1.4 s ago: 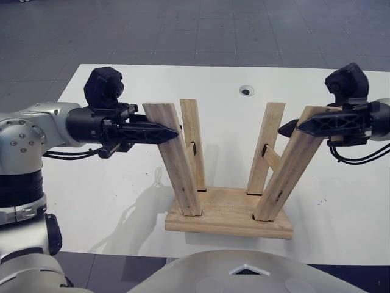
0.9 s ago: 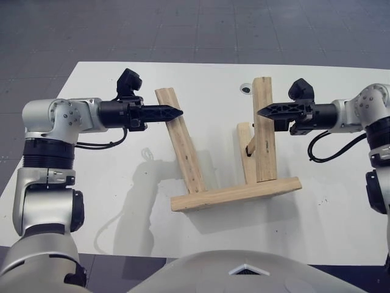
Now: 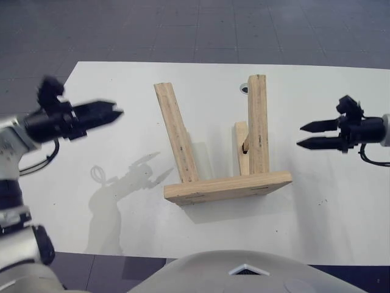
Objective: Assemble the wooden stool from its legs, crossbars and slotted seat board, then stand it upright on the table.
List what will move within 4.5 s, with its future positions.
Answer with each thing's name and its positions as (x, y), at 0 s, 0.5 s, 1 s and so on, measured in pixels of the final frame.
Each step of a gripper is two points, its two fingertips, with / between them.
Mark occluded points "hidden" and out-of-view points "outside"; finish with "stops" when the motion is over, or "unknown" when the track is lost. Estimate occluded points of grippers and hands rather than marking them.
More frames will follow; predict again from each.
wooden stool: (219, 154) (223, 154) (226, 154) (223, 152) (218, 147) (211, 138) (212, 126) (211, 118) stops
left gripper: (123, 112)/(116, 103) (152, 168)/(147, 152) (181, 214)/(177, 189) (197, 203)/(190, 181) (186, 173)/(182, 165) (171, 139)/(169, 138) (167, 102)/(167, 116) (165, 63)/(170, 104) (146, 75)/(155, 110) (129, 88)/(142, 117)
right gripper: (296, 143)/(300, 128) (279, 175)/(282, 148) (267, 197)/(269, 164) (273, 184)/(274, 166) (273, 174)/(274, 164) (271, 152)/(273, 147) (271, 103)/(270, 116) (258, 86)/(258, 106) (271, 84)/(265, 116) (280, 89)/(271, 118)

